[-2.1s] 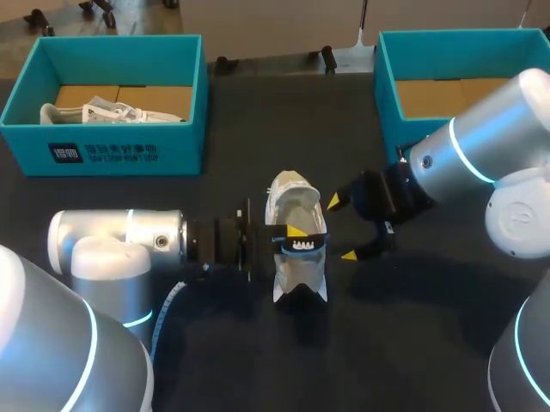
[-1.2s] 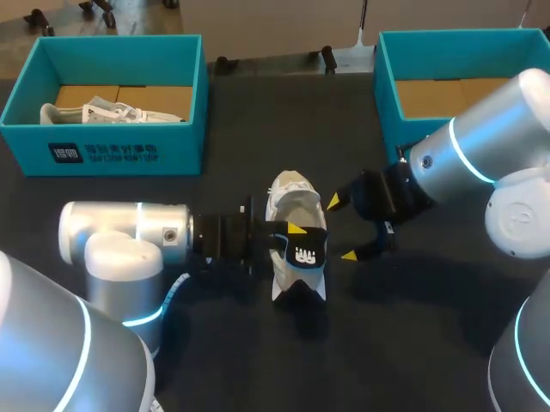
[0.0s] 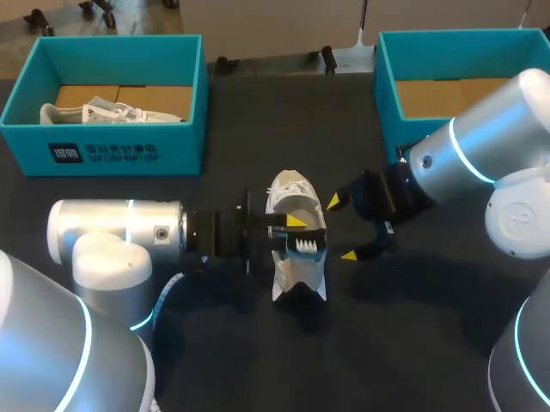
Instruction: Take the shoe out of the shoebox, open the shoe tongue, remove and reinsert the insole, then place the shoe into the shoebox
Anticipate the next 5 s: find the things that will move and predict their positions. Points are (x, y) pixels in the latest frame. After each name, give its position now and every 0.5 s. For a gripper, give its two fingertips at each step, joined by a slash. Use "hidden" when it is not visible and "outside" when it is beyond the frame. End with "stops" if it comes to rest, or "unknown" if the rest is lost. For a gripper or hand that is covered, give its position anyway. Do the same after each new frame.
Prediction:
black insole with white logo: (302, 241) (302, 242) (301, 239) (301, 236) (301, 235) (298, 235) (297, 232) stops
robot's left gripper: (305, 227)/(305, 237) (301, 239)/(301, 243) (303, 239)/(302, 242) (299, 235)/(299, 238) (304, 231)/(303, 237) (302, 238)/(301, 242) (301, 237)/(301, 240) (306, 228)/(305, 240) (303, 228)/(302, 243) (292, 241)/(292, 243) (294, 239)/(294, 241)

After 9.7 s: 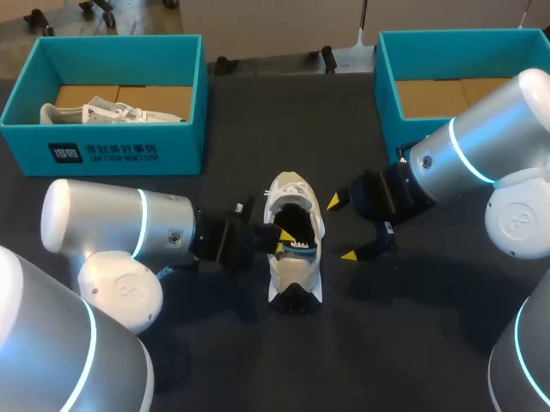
robot's left gripper: (292, 240)/(291, 242) (292, 234)/(292, 236) (295, 232)/(294, 239) (293, 232)/(289, 248) (288, 239)/(288, 241) (290, 236)/(290, 238) (294, 226)/(290, 242) (292, 223)/(288, 242) (276, 214)/(272, 236) (260, 204)/(251, 227) (254, 179)/(233, 210)

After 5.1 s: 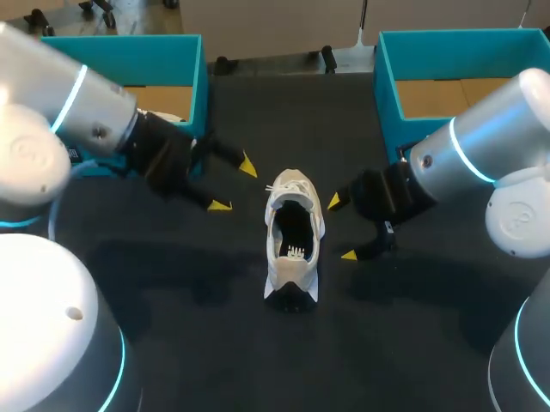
robot's left gripper: (253, 176)/(231, 204) (253, 161)/(217, 195) (255, 162)/(217, 193) (264, 154)/(219, 174) (268, 177)/(255, 180) (280, 197)/(279, 197) (291, 216)/(291, 216) (290, 229)/(290, 229) (300, 243)/(299, 243) (296, 253)/(295, 253) (305, 249)/(305, 249)
robot's right gripper: (345, 256)/(333, 212) (363, 242)/(355, 198) (404, 216)/(396, 176) (436, 189)/(426, 151) (438, 186)/(429, 148) stops

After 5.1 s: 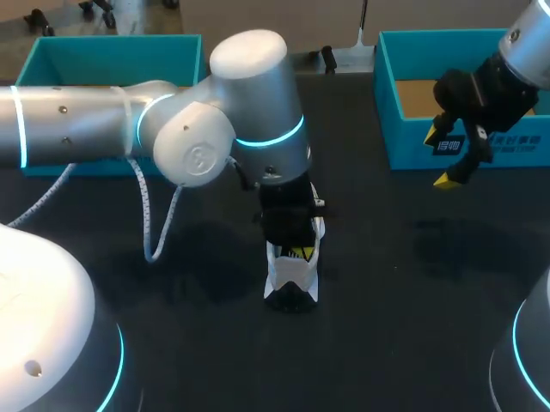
robot's left gripper: (306, 255)/(306, 255) (301, 264)/(301, 264) (298, 240)/(297, 240) (296, 253)/(295, 254) (298, 221)/(298, 221) (305, 220)/(278, 220) (310, 221)/(265, 218) (318, 202)/(273, 201) (314, 180)/(269, 178) (304, 192)/(287, 190) (296, 204)/(279, 202)

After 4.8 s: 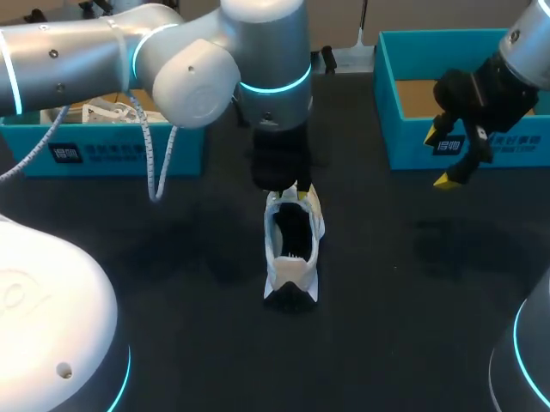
robot's left gripper: (298, 197)/(282, 194) (301, 205)/(283, 204) (302, 219)/(284, 218) (298, 214)/(286, 215) (307, 203)/(282, 213) (310, 188)/(271, 214) (301, 193)/(272, 230) (287, 209)/(278, 250) (289, 239)/(283, 280) (291, 258)/(289, 299) (291, 277)/(291, 299)

